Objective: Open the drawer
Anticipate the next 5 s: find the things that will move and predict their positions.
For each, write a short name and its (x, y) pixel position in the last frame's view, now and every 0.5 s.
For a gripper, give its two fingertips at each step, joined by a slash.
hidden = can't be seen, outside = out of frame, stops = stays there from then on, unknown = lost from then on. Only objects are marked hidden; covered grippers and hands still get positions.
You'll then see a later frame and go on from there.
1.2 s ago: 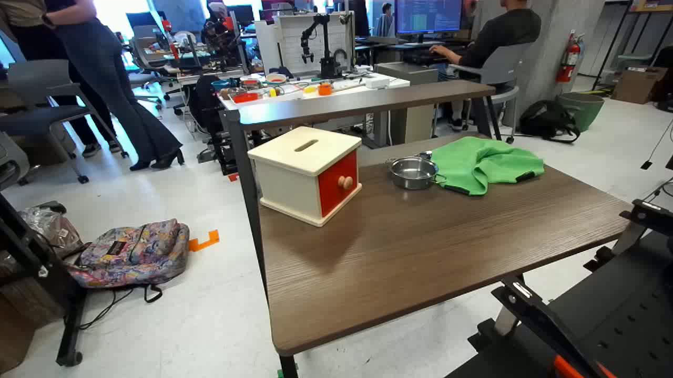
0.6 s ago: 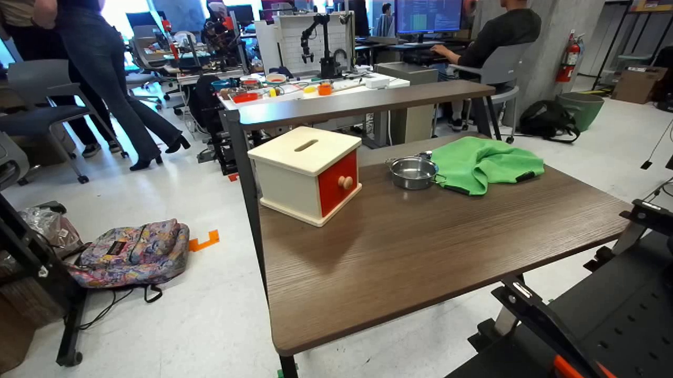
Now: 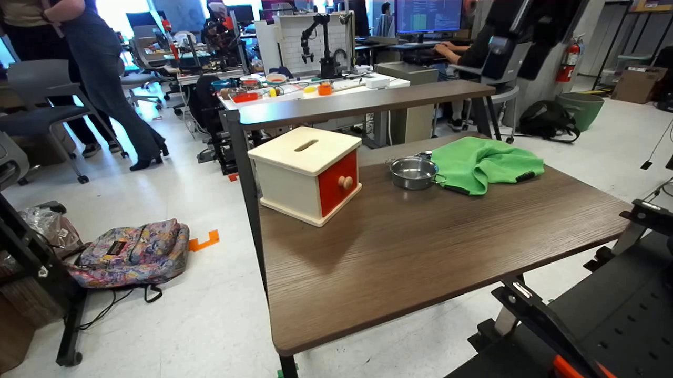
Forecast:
wooden drawer with red front: (313, 177) (313, 177) (313, 177) (313, 177) (313, 177) (313, 177) (313, 177) (315, 178) (317, 179) (320, 180) (330, 183)
gripper: (525, 78)/(494, 79) (439, 142)/(413, 156) (411, 165)/(393, 186) (382, 170)/(366, 194) (365, 172)/(345, 195) (358, 177)/(341, 194) (352, 184)/(345, 191) (352, 185)/(345, 191) (355, 186)/(348, 192) (363, 188)/(356, 194) (373, 190)/(366, 197)

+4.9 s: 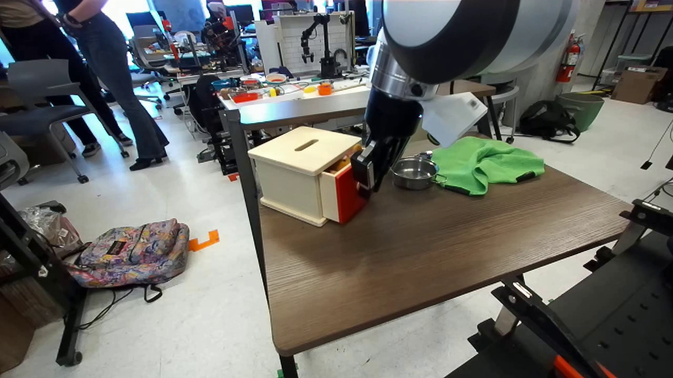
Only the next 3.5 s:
wooden drawer with red front: (329, 183) (338, 186) (346, 189) (355, 192) (370, 199) (380, 203) stops
orange plush toy: (339, 165) (346, 164) (353, 164) (363, 167) (378, 176) (385, 183) stops
gripper: (372, 190)/(364, 196) (383, 193)/(376, 199) (392, 194)/(384, 200) (398, 197)/(391, 203) (424, 211)/(417, 219) (450, 208)/(430, 230) (459, 204)/(435, 229) (452, 155)/(425, 175)

